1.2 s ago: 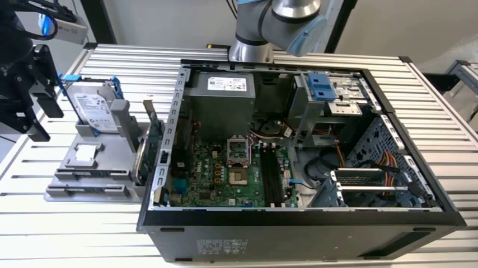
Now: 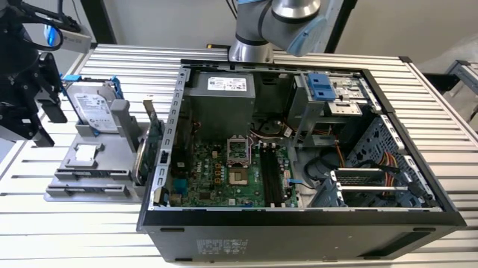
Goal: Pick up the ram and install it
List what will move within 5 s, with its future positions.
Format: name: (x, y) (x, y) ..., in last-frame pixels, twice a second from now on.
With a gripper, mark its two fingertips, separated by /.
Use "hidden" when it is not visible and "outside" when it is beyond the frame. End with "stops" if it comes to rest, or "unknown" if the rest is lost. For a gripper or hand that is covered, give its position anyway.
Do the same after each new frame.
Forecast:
gripper: (61, 108)/(38, 151) (63, 110)/(39, 152) (64, 112)/(41, 154) (65, 114)/(42, 156) (66, 116)/(44, 158) (67, 117)/(45, 159) (68, 119)/(47, 161) (69, 121)/(48, 163) (70, 123)/(50, 164) (71, 124)/(51, 166) (72, 126)/(52, 167)

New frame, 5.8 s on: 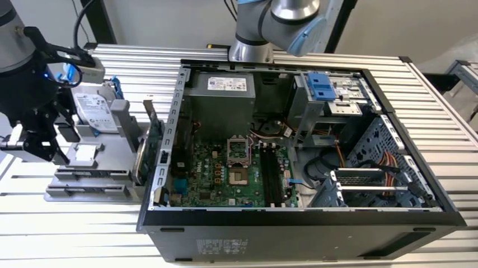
gripper: (74, 128)/(54, 169) (75, 130)/(56, 171) (76, 131)/(57, 172) (77, 133)/(58, 174) (77, 133)/(58, 174) (77, 134)/(59, 174) (78, 134)/(59, 175) (78, 135)/(60, 176) stops

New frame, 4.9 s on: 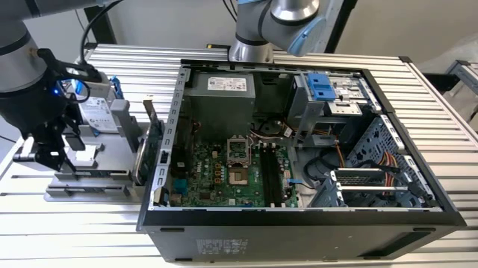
gripper: (80, 137)/(62, 178) (80, 140)/(62, 181) (79, 144)/(61, 185) (78, 149)/(60, 192) (78, 149)/(60, 192) (79, 148)/(62, 191) (80, 149)/(63, 193) (81, 151)/(64, 194) (82, 154)/(67, 197) (84, 156)/(69, 199) (86, 158)/(71, 201)

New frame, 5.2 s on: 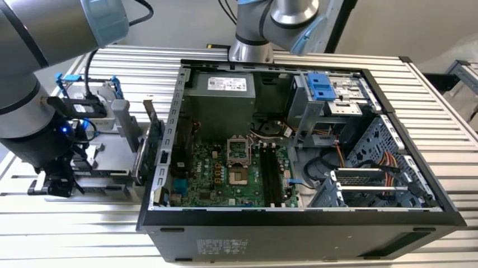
gripper: (86, 159)/(71, 201) (89, 160)/(73, 202) (91, 161)/(76, 203) (93, 163)/(79, 204) (94, 165)/(80, 205) (95, 167)/(80, 208) (95, 168)/(81, 209) (95, 168)/(81, 209) (91, 190)/(91, 190) stops

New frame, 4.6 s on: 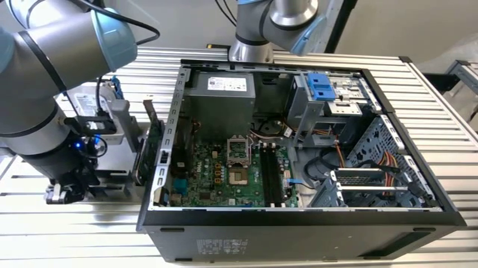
RAM stick: (86, 191) (86, 191) (86, 190) (87, 189) (85, 186) (83, 183) (81, 180) (79, 178) (77, 175) (75, 173) (73, 171)
gripper: (91, 191)/(91, 191) (92, 191)/(92, 191) (92, 191)/(92, 191) (91, 191)/(91, 191) (89, 188)/(89, 188) (87, 185)/(87, 185) (86, 183)/(86, 183) (84, 181)/(84, 181) (82, 178)/(82, 178) (80, 176)/(80, 176) (78, 174)/(78, 174)

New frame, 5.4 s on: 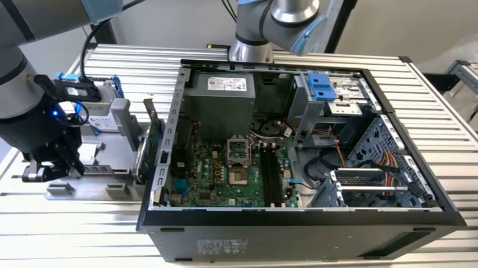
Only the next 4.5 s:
RAM stick: (72, 170) (72, 170) (71, 169) (71, 168) (69, 166) (68, 164) (67, 163) (66, 161) stops
gripper: (77, 172)/(77, 172) (77, 172)/(77, 172) (77, 172)/(77, 172) (76, 171)/(76, 171) (75, 169)/(75, 169) (74, 167)/(74, 167) (72, 166)/(72, 166) stops

